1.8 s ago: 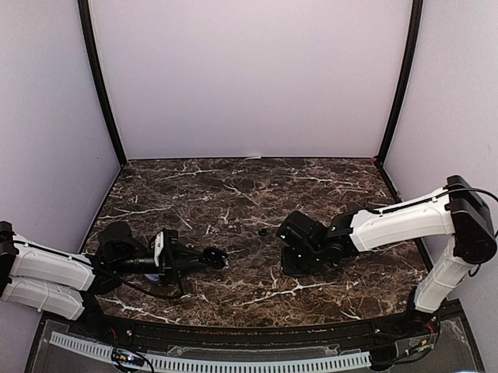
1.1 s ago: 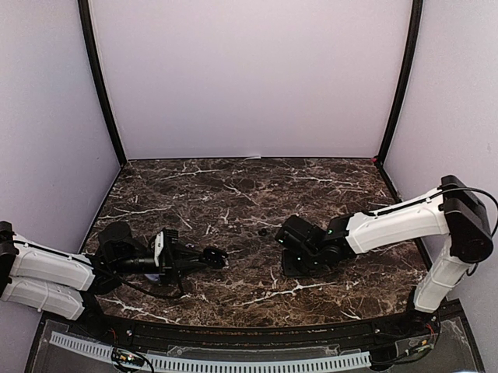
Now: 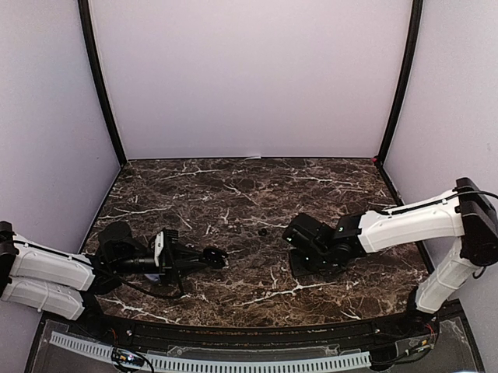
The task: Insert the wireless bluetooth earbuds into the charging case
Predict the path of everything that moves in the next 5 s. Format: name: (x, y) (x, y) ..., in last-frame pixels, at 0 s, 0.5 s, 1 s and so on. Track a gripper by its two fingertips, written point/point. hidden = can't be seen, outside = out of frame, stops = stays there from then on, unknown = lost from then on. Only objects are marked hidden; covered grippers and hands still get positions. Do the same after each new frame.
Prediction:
black charging case: (215, 257) (215, 261) (214, 265) (214, 268) (213, 268) (212, 268) (211, 268) (211, 267) (212, 262) (209, 253) (209, 252)
black earbud: hidden (267, 251) (249, 259) (230, 274) hidden hidden hidden hidden hidden hidden hidden
robot's left gripper: (205, 256)/(205, 264) (205, 260)/(205, 268) (204, 264)/(204, 272) (204, 267)/(203, 276) (204, 267)/(204, 276) (204, 267)/(204, 276) (204, 267)/(204, 276) (204, 267)/(204, 276) (203, 262)/(204, 271) (199, 252)/(200, 260) (199, 251)/(200, 259)
robot's right gripper: (297, 266)/(297, 266) (271, 253)/(272, 253) (254, 261)/(254, 260) (233, 280)/(233, 279) (225, 274)/(225, 274) (223, 275)/(223, 274) (220, 276)/(220, 275) (225, 279)/(226, 271) (235, 274)/(237, 265) (257, 256)/(260, 248) (272, 236)/(279, 227)

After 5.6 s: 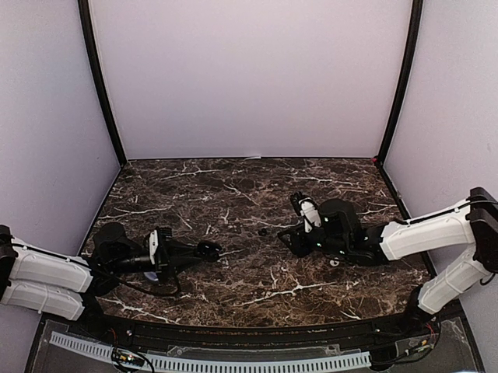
robot's right gripper: (279, 234)/(288, 230) (270, 242)/(278, 240) (266, 238)/(275, 235) (267, 233)/(274, 230) (263, 230)/(270, 228) (261, 231)/(269, 228) (256, 225)/(263, 223) (257, 226)/(260, 224) (266, 231)/(267, 230) (273, 235)/(277, 232) (259, 228)/(266, 225)

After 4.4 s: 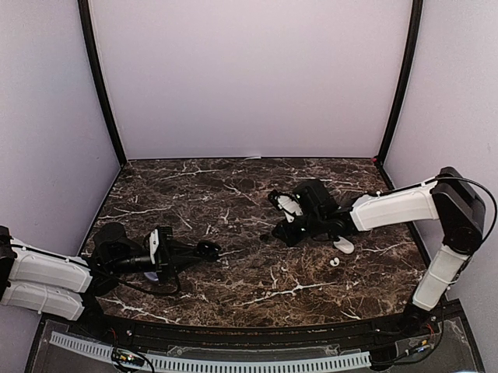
black charging case: (209, 250) (209, 250) (209, 251) (209, 251) (209, 251) (209, 252) (209, 255) (211, 260) (214, 263) (217, 261) (216, 258)
black earbud: (265, 237) (265, 237) (265, 237) (265, 237) (264, 237) (264, 237) (259, 237) (249, 235) (236, 232) (217, 247) (209, 253)
robot's left gripper: (198, 250)/(200, 258) (198, 251)/(200, 259) (198, 251)/(200, 259) (198, 251)/(200, 259) (198, 251)/(200, 259) (198, 251)/(200, 259) (199, 255)/(200, 263) (201, 260)/(201, 268) (204, 260)/(203, 269) (207, 259)/(206, 268) (208, 255)/(207, 263)
robot's right gripper: (273, 234)/(276, 231) (260, 229)/(267, 226) (263, 229)/(270, 227) (265, 232)/(270, 231) (262, 237)/(266, 235) (262, 237)/(264, 236) (259, 231)/(260, 231) (251, 230)/(251, 230) (239, 230)/(239, 229) (222, 250)/(222, 249) (215, 252)/(216, 252)

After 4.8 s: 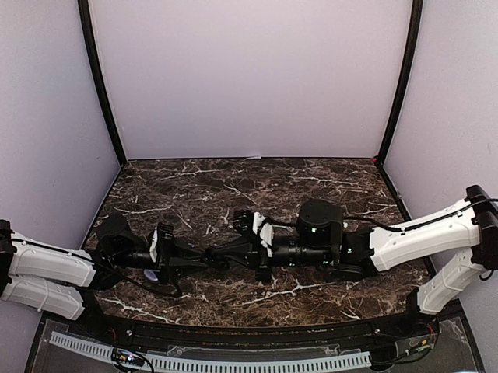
black charging case: (216, 259) (216, 257) (215, 254) (215, 256) (216, 262) (216, 269) (216, 269) (219, 269) (219, 246) (215, 222) (212, 215)
robot's left gripper: (208, 257)/(207, 265) (208, 253)/(207, 262) (207, 253)/(206, 261) (207, 256)/(206, 264) (206, 258)/(205, 267) (204, 267)/(202, 276) (207, 263)/(204, 272) (212, 265)/(209, 273) (211, 243)/(212, 249) (206, 222)/(210, 224) (206, 215)/(210, 214)
robot's right gripper: (218, 252)/(218, 252) (211, 254)/(211, 254) (211, 252)/(211, 251) (211, 260)/(213, 251) (222, 259)/(226, 245) (239, 240)/(245, 228) (227, 261)/(227, 259) (231, 263)/(231, 263) (248, 242)/(249, 242) (273, 222)/(274, 222) (299, 205)/(300, 205)

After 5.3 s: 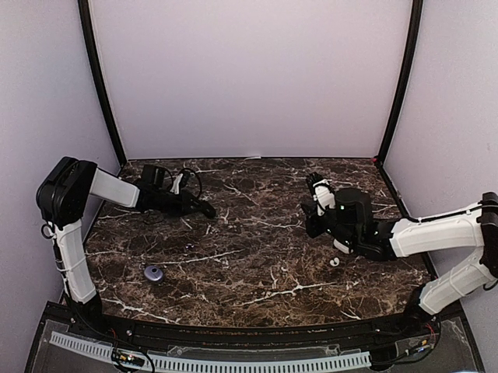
purple-grey charging case: (153, 274) (153, 274) (153, 274) (153, 274) (153, 274) (153, 274) (153, 274) (154, 273) (158, 272) (165, 270) (177, 267)
robot's left gripper: (200, 208)/(203, 207) (190, 209)/(203, 203) (159, 204)/(179, 199) (133, 215)/(153, 206) (136, 250)/(151, 234) (134, 277)/(147, 257) (138, 285)/(154, 264) (145, 283)/(158, 265) (152, 277)/(162, 264) (162, 271)/(175, 260) (184, 249)/(202, 242)
robot's right gripper: (303, 204)/(303, 204) (305, 210)/(305, 210) (306, 211)/(306, 211) (305, 212)/(306, 212) (290, 222)/(315, 206) stops

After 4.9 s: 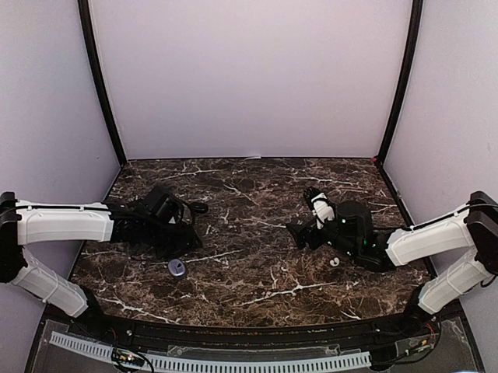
purple-grey charging case: (177, 267) (177, 267) (177, 267) (177, 267) (177, 267) (186, 265) (200, 263) (222, 270) (228, 271) stops
robot's left gripper: (185, 251)/(201, 244) (170, 243)/(193, 243) (161, 251)/(178, 252) (161, 256)/(175, 255) (159, 268)/(159, 268) (164, 273)/(164, 273) (193, 261)/(196, 261) (231, 259)/(235, 259) (222, 249)/(227, 250) (191, 255)/(206, 258) (183, 262)/(194, 261)
robot's right gripper: (287, 224)/(312, 208) (287, 225)/(312, 208) (286, 225)/(311, 208) (286, 225)/(310, 208) (286, 226)/(309, 209) (285, 226)/(309, 209) (285, 226)/(309, 209) (285, 226)/(309, 209) (284, 228)/(307, 210) (264, 258)/(277, 234) (233, 277)/(242, 252)

